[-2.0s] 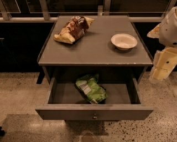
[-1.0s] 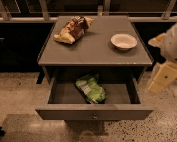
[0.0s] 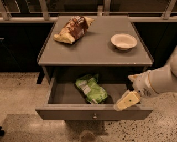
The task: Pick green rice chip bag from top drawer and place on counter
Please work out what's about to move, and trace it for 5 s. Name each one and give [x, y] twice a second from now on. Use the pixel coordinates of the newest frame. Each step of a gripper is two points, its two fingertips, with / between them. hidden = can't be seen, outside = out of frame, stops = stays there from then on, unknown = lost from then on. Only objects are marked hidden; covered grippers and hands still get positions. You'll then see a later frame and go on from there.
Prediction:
green rice chip bag: [91, 89] [91, 89] [91, 89] [91, 89] [91, 89] [87, 89] stops
robot gripper: [116, 108]/[129, 77] [112, 106]/[127, 79] [105, 101]/[120, 77] [96, 96]/[111, 76] [87, 96]/[103, 78] [79, 99]/[96, 83] [79, 97]/[92, 84] [80, 97]/[90, 85] [80, 96]/[89, 85] [81, 96]/[89, 85] [83, 96]/[91, 85]

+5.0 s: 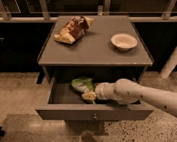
green rice chip bag: [86, 89] [102, 85] [112, 84] [117, 85] [126, 82] [132, 70] [135, 56] [125, 46] [110, 39] [97, 36] [93, 36]
robot gripper: [83, 96]/[91, 85] [98, 89]/[105, 80] [108, 87]/[115, 78] [115, 90]/[121, 79] [124, 87]/[131, 75] [130, 74]/[137, 64] [132, 60]/[140, 52] [121, 49]/[129, 43] [106, 41]/[114, 35] [93, 38]/[101, 33] [89, 40]/[97, 33]

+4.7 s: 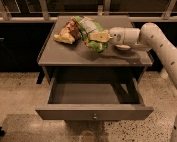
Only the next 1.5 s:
green rice chip bag: [92, 35] [94, 37] [95, 39] [97, 41]
robot gripper: [89, 37]/[97, 32] [89, 41]/[97, 34] [89, 46]/[98, 36] [89, 49]/[98, 37]

